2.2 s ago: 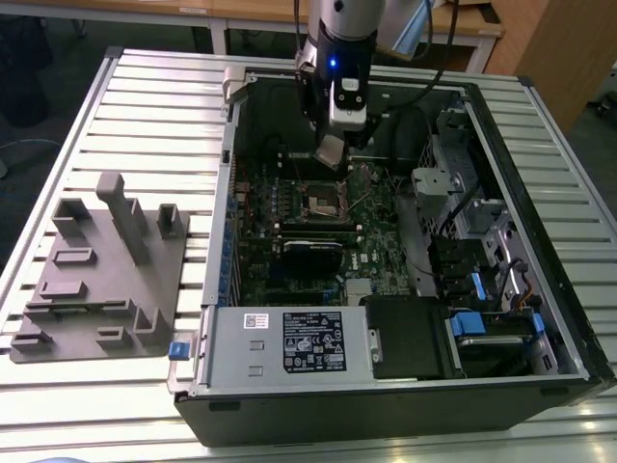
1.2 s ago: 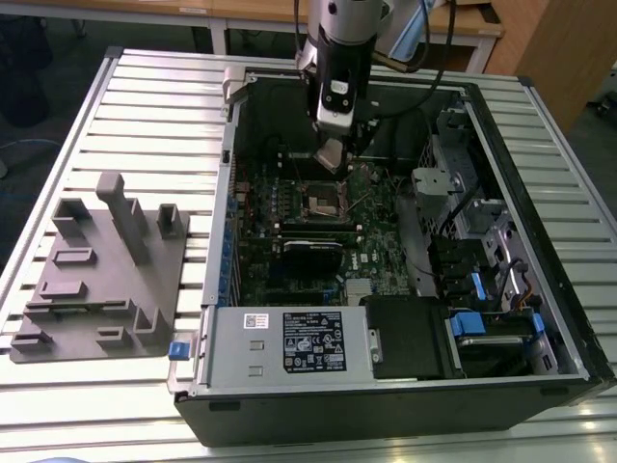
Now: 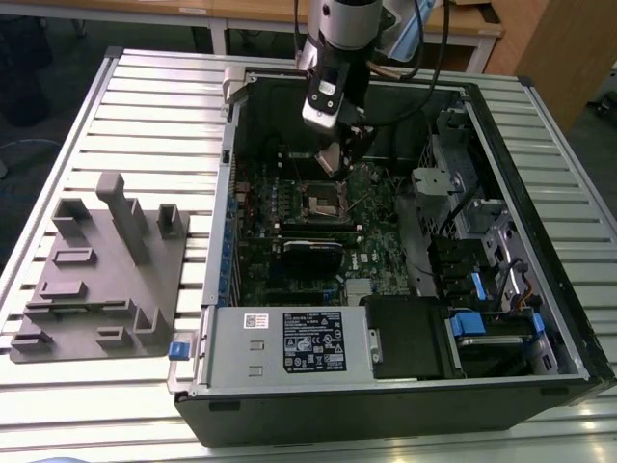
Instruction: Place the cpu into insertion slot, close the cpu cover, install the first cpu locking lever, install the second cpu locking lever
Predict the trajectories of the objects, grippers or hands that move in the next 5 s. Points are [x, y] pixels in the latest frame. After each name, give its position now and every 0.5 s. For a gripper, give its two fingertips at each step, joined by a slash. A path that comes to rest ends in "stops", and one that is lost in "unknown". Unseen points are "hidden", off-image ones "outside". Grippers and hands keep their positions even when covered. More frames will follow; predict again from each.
gripper: [331, 177]/[314, 162] [330, 179]/[315, 163] [330, 181]/[317, 164] [329, 183]/[318, 165] [328, 184]/[319, 166] [327, 186]/[321, 168] [326, 188]/[322, 169] stops

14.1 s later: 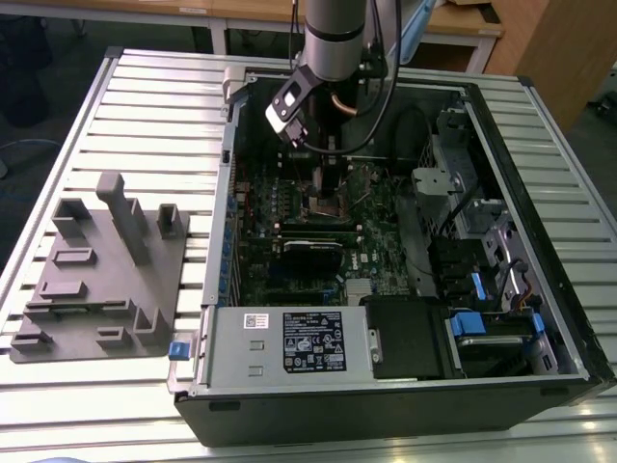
silver CPU chip: [327, 179] [327, 181] [326, 182] [326, 183] [326, 184] [326, 186] [326, 187] [326, 188] stops

